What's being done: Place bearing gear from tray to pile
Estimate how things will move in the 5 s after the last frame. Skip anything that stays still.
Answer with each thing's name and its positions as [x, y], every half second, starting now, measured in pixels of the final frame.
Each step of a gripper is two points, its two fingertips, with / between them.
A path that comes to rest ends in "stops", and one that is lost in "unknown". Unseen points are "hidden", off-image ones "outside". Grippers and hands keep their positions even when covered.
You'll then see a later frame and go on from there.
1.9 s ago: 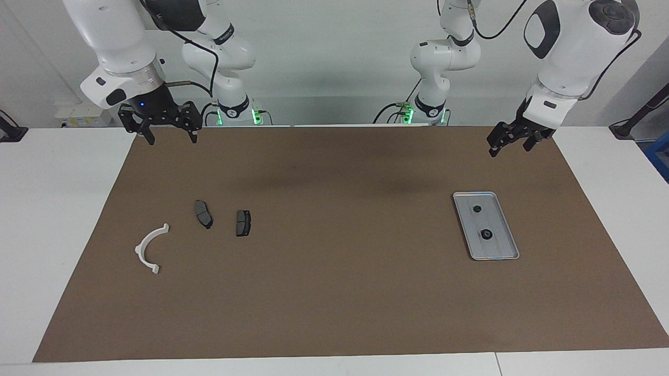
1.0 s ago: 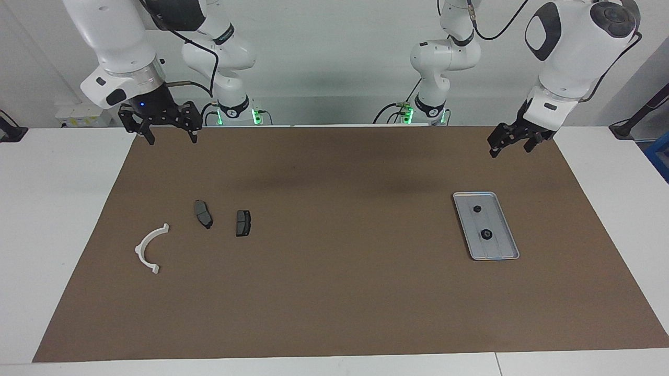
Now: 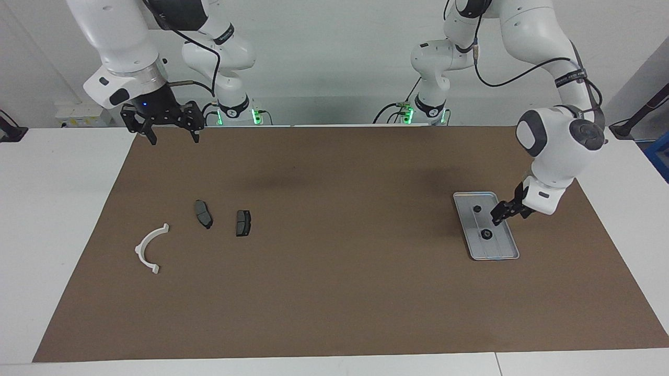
large black bearing gear: [486, 234] [486, 234] [485, 233] [483, 230] [424, 224] [367, 220] stops
robot's left gripper: [497, 223]/[523, 216] [483, 234]/[504, 229] [480, 235]/[498, 230] [483, 233]/[492, 230] [418, 225]/[427, 221] [363, 223]/[372, 218] [367, 224]/[378, 218] [405, 208]/[430, 198] [477, 197]/[502, 193] [473, 206]/[489, 204] [473, 211]/[486, 209]
robot's right gripper: [156, 142]/[195, 140] [156, 138]/[195, 136] [155, 134]/[195, 132] [155, 134]/[196, 132] [156, 134]/[196, 132] [162, 147]/[200, 145] [185, 169]/[221, 166] [225, 180]/[258, 182] [284, 186]/[314, 191] [325, 198]/[353, 204] [347, 212]/[375, 220]

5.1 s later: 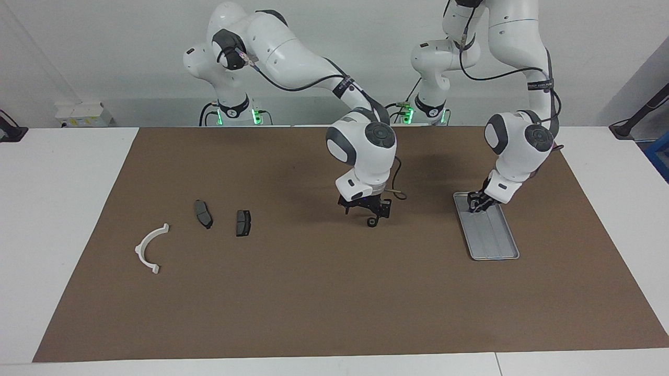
large black bearing gear: [371, 221] [371, 221] [371, 221] [370, 222] [334, 219] [244, 206] [195, 240] [191, 266] [197, 273] stops
small black bearing gear: [477, 208] [476, 205] [486, 193] [480, 193] [453, 194] [391, 198] [358, 212] [354, 217] stops
robot's left gripper: [473, 211]/[485, 209] [476, 206]/[482, 205] [486, 194]/[493, 192] [479, 194]/[486, 193] [468, 195]/[475, 193] [400, 198]/[406, 195] [353, 218]/[359, 215] [356, 220]/[361, 217] [353, 222]/[371, 213] [452, 195]/[476, 183] [490, 177]/[516, 170]
robot's right gripper: [348, 214]/[376, 221] [357, 217]/[384, 224] [359, 219]/[382, 226] [365, 224]/[375, 227] [347, 223]/[357, 227] [247, 198]/[261, 199] [178, 245]/[192, 242] [185, 271]/[198, 268] [191, 278]/[203, 275] [186, 277]/[209, 272] [225, 228]/[259, 228]

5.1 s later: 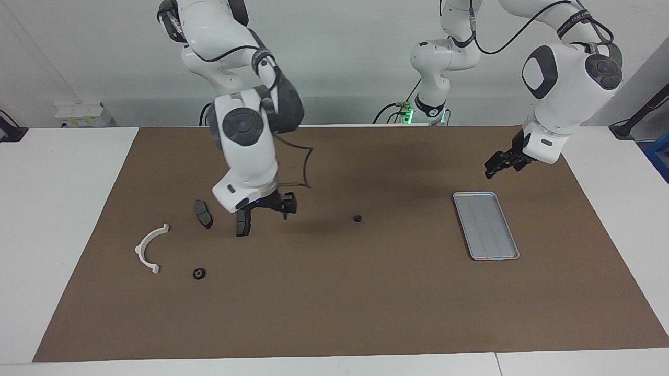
small black bearing gear: [358, 218] [358, 218] [358, 218] [358, 218] [358, 219] [359, 220] [354, 221] [322, 227] [247, 257] [231, 274] [232, 273]
robot's left gripper: [490, 176]/[517, 168] [485, 161]/[511, 155] [488, 164]/[515, 157] [487, 164]/[514, 158] [500, 146]/[529, 139] stops
robot's right gripper: [250, 215]/[284, 217] [330, 193]/[360, 199] [350, 212]/[378, 218] [348, 219]/[374, 226] [350, 220]/[372, 226] [355, 224]/[361, 225] [352, 222]/[358, 224] [313, 228]/[320, 230] [245, 260]/[252, 259] [229, 281]/[236, 279] [223, 280]/[241, 277]

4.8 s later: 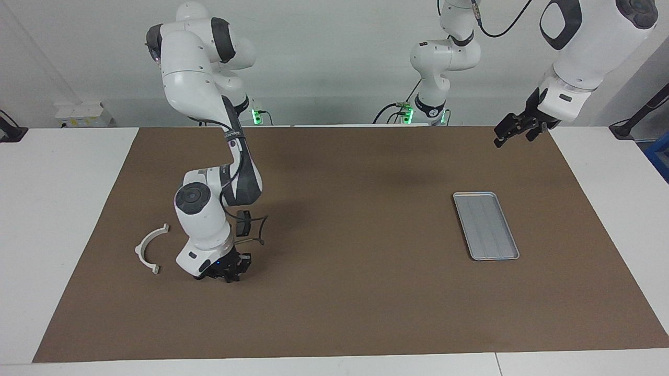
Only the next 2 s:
robot's right gripper: [228, 280]/[237, 279] [213, 279]/[244, 273] [199, 265]/[232, 260] [172, 218]/[209, 215] [163, 141]/[202, 138]

